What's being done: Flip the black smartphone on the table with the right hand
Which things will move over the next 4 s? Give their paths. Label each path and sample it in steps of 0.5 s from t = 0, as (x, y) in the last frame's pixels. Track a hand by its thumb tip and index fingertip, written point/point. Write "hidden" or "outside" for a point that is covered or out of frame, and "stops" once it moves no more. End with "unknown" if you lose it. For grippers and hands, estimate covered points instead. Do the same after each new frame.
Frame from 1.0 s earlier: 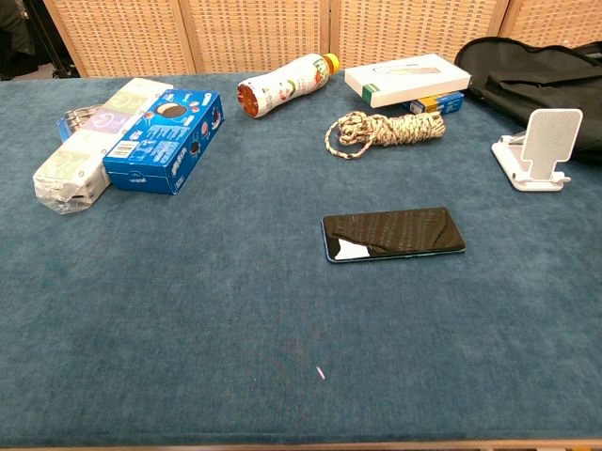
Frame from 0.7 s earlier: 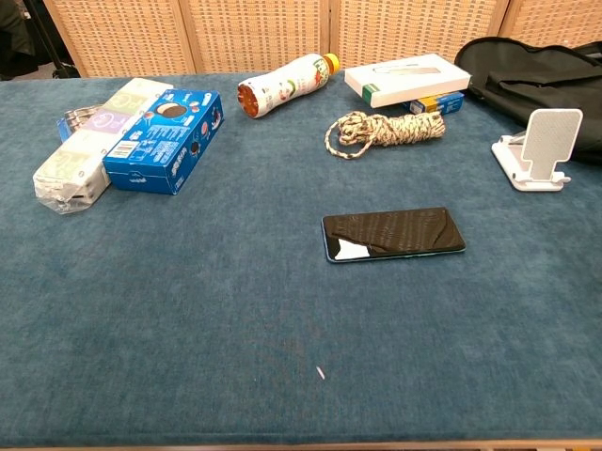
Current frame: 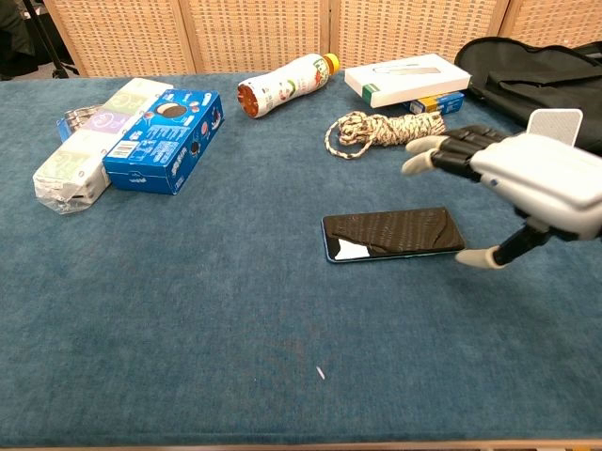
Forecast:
black smartphone with light blue back: (392, 234) (392, 234) (392, 234) (392, 234) (383, 225) (359, 195) (351, 193) stops
right robot hand: (458, 256)/(404, 170) (430, 254)/(383, 193) (427, 266)/(381, 208) (420, 260)/(379, 210) (408, 245)/(384, 218) (384, 187)/(369, 175) (365, 160)/(350, 146) (405, 176)/(378, 137) outside

